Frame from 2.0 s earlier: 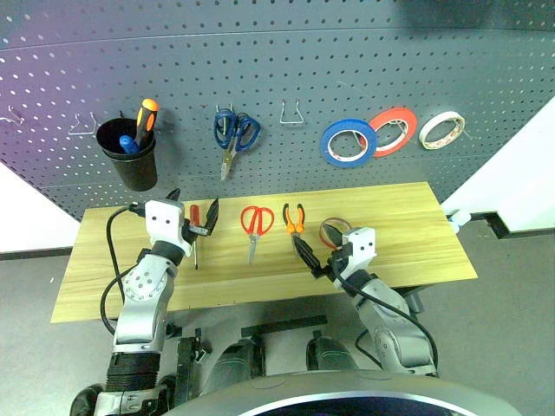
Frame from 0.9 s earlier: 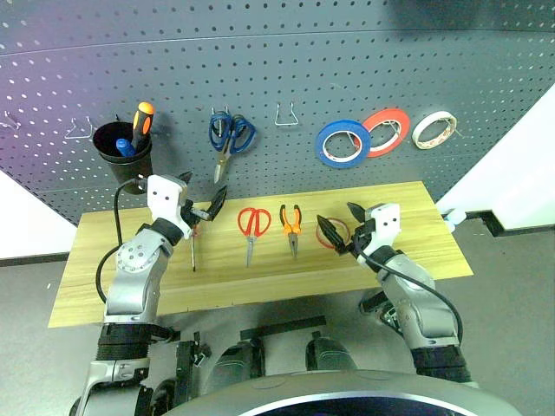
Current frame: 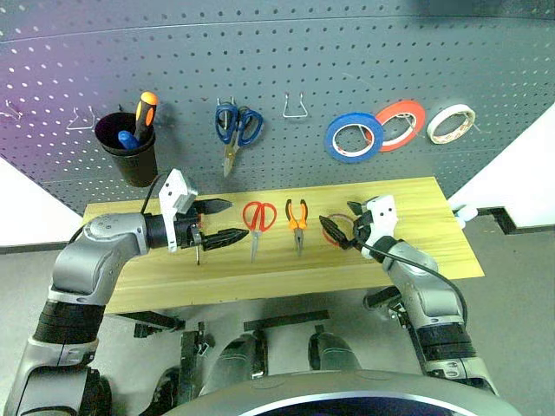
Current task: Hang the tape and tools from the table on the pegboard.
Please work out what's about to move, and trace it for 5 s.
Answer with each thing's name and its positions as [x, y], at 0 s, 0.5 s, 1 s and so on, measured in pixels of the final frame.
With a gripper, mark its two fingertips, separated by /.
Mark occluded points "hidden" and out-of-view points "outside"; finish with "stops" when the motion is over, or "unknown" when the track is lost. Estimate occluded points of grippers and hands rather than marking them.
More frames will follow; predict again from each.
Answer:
small red tape roll: [340, 230] [343, 220] [344, 212] [346, 209] [347, 208] [347, 210] [360, 206] [376, 200] [407, 173] [434, 158] [450, 145]
orange-handled pliers: [297, 224] [299, 214] [299, 205] [300, 203] [301, 202] [301, 202] [302, 202] [304, 202] [303, 208] [303, 215] [300, 217]
red-handled scissors: [258, 226] [258, 216] [256, 208] [257, 205] [257, 203] [257, 203] [259, 203] [261, 203] [261, 210] [262, 217] [260, 219]
left gripper: [232, 205]/[249, 231] [237, 195]/[256, 222] [235, 195]/[256, 220] [238, 196]/[258, 223] [238, 195]/[258, 222] [236, 192]/[258, 219] [238, 185]/[260, 213] [240, 176]/[263, 205] [254, 168]/[274, 198] [255, 161]/[276, 191] [259, 156]/[279, 187]
right gripper: [319, 216]/[347, 202] [316, 223]/[342, 207] [323, 233]/[349, 218] [322, 232]/[344, 218] [325, 224]/[343, 211] [334, 220]/[337, 218] [344, 214]/[348, 211] [357, 205]/[362, 203] [385, 178]/[390, 175] [408, 162]/[415, 160] [420, 150]/[427, 148]

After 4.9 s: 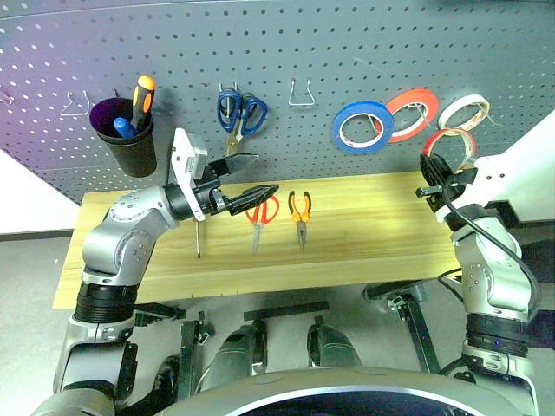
small red tape roll: [449, 150] [452, 124] [433, 125] [415, 126] [405, 127] [408, 127] [406, 127] [416, 127] [421, 123] [425, 118] [428, 114]
left gripper: [259, 156]/[279, 186] [259, 158]/[279, 187] [259, 157]/[280, 187] [258, 158]/[280, 187] [258, 163]/[279, 192] [256, 166]/[277, 194] [242, 175]/[263, 202] [228, 180]/[251, 206] [225, 182]/[250, 208] [225, 184]/[251, 210] [225, 186]/[252, 211]
right gripper: [421, 155]/[428, 153] [420, 130]/[427, 128] [404, 131]/[410, 130] [390, 133]/[396, 131] [378, 140]/[404, 130] [376, 150]/[413, 136] [337, 184]/[368, 173] [302, 192]/[330, 180] [295, 194]/[321, 183] [294, 196]/[318, 188] [293, 198]/[316, 192]

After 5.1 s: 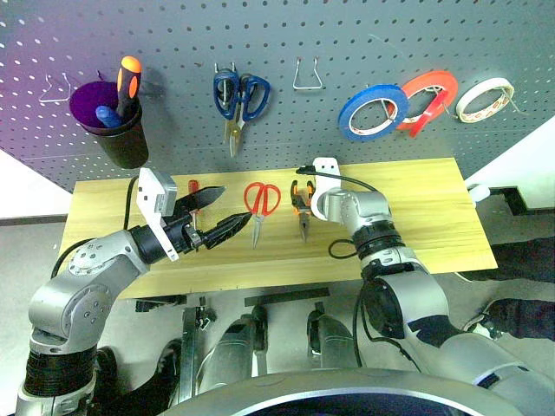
small red tape roll: [428, 114] [431, 113] [432, 113] [432, 113] [435, 114] [441, 115] [443, 114] [441, 114] [438, 114] [435, 116] [434, 117]
orange-handled pliers: [303, 208] [304, 207] [304, 207] [304, 206] [307, 205] [311, 201] [315, 194] [314, 190] [318, 177] [315, 155] [319, 111]
left gripper: [225, 187]/[252, 213] [226, 188]/[253, 212] [226, 188]/[254, 212] [227, 188]/[255, 213] [227, 189]/[254, 214] [222, 196]/[250, 219] [215, 196]/[243, 219] [212, 190]/[239, 213] [208, 184]/[234, 208] [208, 180]/[235, 204] [209, 180]/[236, 204]
right gripper: [293, 197]/[316, 192] [290, 198]/[314, 194] [290, 198]/[313, 194] [296, 202]/[312, 199] [299, 203]/[313, 200] [304, 201]/[317, 198] [304, 194]/[319, 191] [302, 191]/[318, 186] [305, 180]/[323, 175] [301, 164]/[322, 154] [304, 114]/[329, 107]

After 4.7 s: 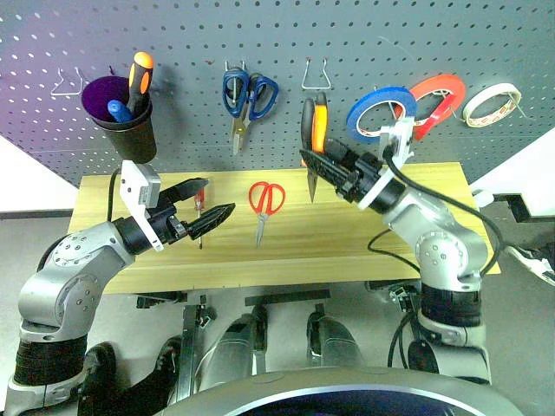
orange-handled pliers: [314, 140] [323, 91] [332, 43] [334, 23] [333, 15] [332, 17] [325, 18] [322, 29] [318, 44] [315, 60] [319, 73]
right gripper: [299, 150]/[323, 139] [307, 90]/[334, 86] [314, 30]/[345, 34] [317, 7]/[352, 12] [317, 0]/[354, 2] [314, 0]/[352, 0] [301, 0]/[343, 0] [300, 18]/[340, 13] [298, 40]/[335, 31] [295, 60]/[332, 49] [289, 66]/[342, 52]

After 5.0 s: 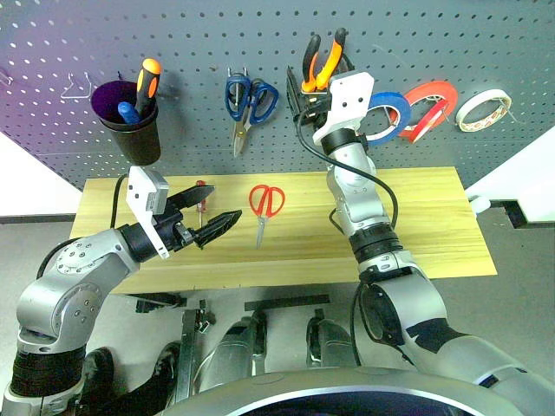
small red tape roll: [428, 120] [428, 120] [428, 120] hidden [423, 119] [426, 118] [429, 115] [434, 111] [435, 110] [433, 108] [429, 107]
orange-handled pliers: [319, 73] [319, 72] [319, 72] [319, 72] [314, 72] [317, 70] [320, 66] [323, 60] [323, 58] [320, 57] [316, 56]
left gripper: [215, 186]/[242, 211] [217, 184]/[244, 209] [218, 182]/[245, 206] [220, 180]/[246, 201] [230, 194]/[258, 207] [240, 211]/[268, 220] [242, 217]/[271, 224] [247, 214]/[277, 221] stops
right gripper: [289, 66]/[342, 52] [301, 29]/[362, 23] [313, 15]/[374, 10] [327, 101]/[356, 77] [337, 210]/[354, 176] [334, 209]/[351, 178] [357, 225]/[370, 188] [362, 224]/[376, 186] [362, 219]/[377, 183] [365, 216]/[380, 179] [375, 209]/[386, 171]

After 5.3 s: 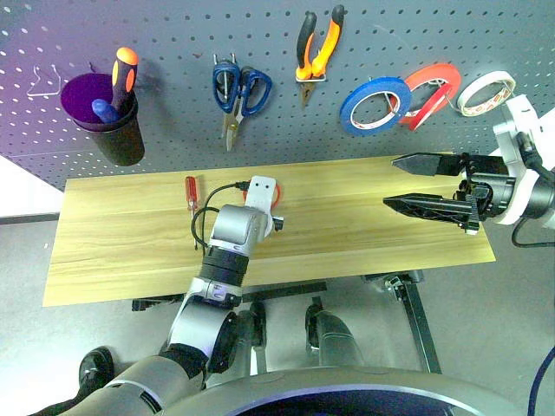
red-handled scissors: [260, 206] [260, 205] [263, 206] [260, 207] [260, 202] [250, 187] [238, 164] [230, 146] [218, 123] [232, 130] [238, 118]
left gripper: [249, 215]/[279, 222] [248, 214]/[277, 223] [258, 218]/[262, 220] [252, 219]/[256, 221] [249, 213]/[253, 215] [237, 197]/[242, 200] [224, 172]/[230, 176] [215, 155]/[222, 160] [204, 133]/[212, 138] [219, 140]/[225, 143] [224, 129]/[230, 132]
right gripper: [382, 200]/[391, 162] [382, 196]/[393, 159] [383, 185]/[395, 150] [385, 184]/[396, 148] [385, 182]/[396, 147] [392, 182]/[400, 147] [405, 187]/[408, 150] [421, 200]/[412, 158] [457, 205]/[432, 159] [461, 202]/[434, 157] [460, 209]/[428, 159]

